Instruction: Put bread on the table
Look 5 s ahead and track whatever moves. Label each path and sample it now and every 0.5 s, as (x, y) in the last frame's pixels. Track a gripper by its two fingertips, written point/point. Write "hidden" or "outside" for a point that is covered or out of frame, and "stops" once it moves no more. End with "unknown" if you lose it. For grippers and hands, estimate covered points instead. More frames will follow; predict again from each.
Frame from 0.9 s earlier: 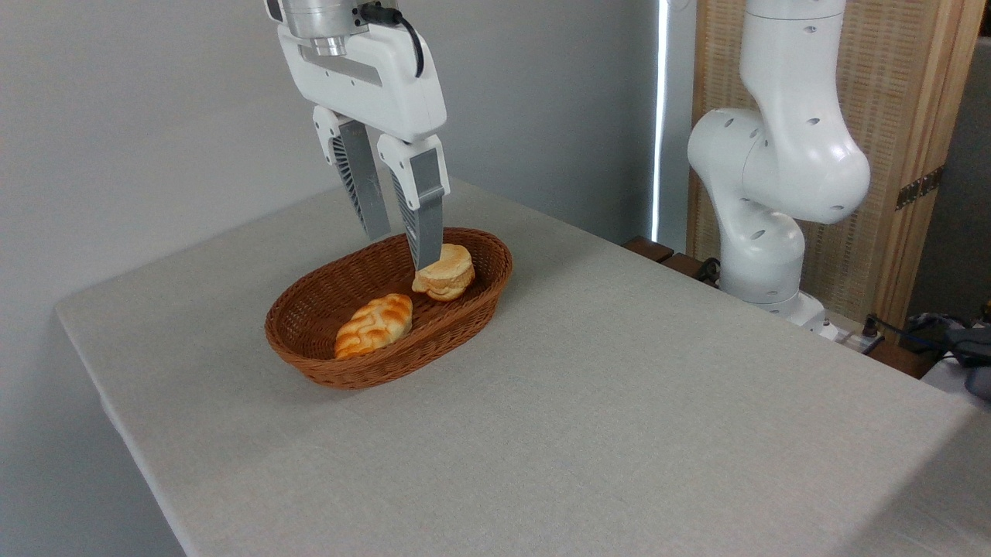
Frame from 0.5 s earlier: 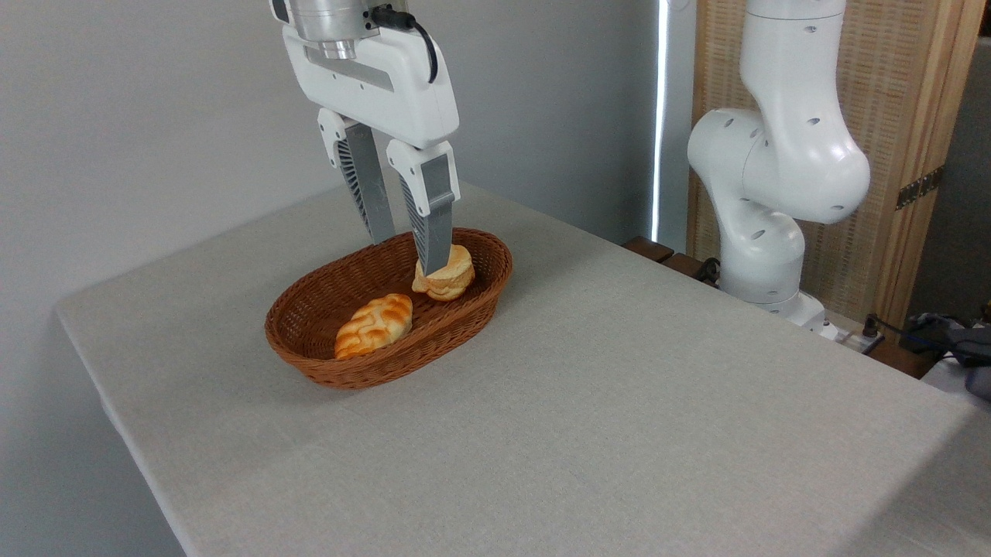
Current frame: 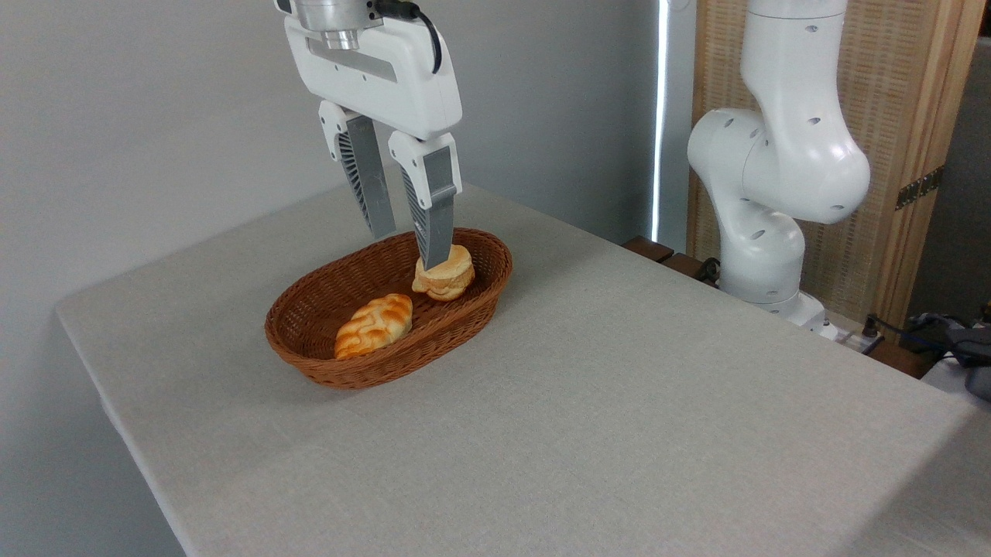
round pale bread roll: (443, 272) (443, 272) (443, 272) (443, 272) (443, 272) (442, 272) (443, 274) (443, 275) (432, 270) (431, 319) (433, 381)
robot gripper: (382, 235)/(434, 268) (361, 240)/(404, 275) (401, 238)/(442, 271) (425, 243)/(463, 274) (424, 258)/(460, 289) (423, 262)/(459, 295) (426, 266)/(456, 293) (431, 269)/(452, 287) (421, 262)/(437, 278) (420, 307)/(437, 324) (422, 365)/(441, 384)

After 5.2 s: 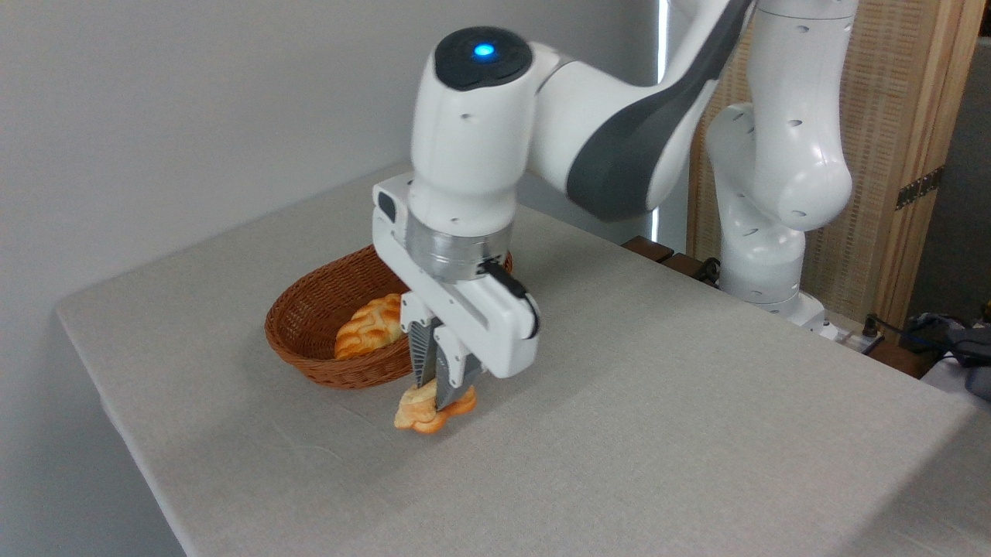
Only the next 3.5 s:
round pale bread roll: (434, 405) (436, 409) (452, 431) stops
robot gripper: (423, 388)/(443, 408) (423, 391)/(447, 417) (422, 377)/(457, 413) (391, 277)/(441, 321) (364, 261)/(415, 291) (370, 252)/(421, 284) (376, 244)/(428, 277) (379, 238)/(432, 272)

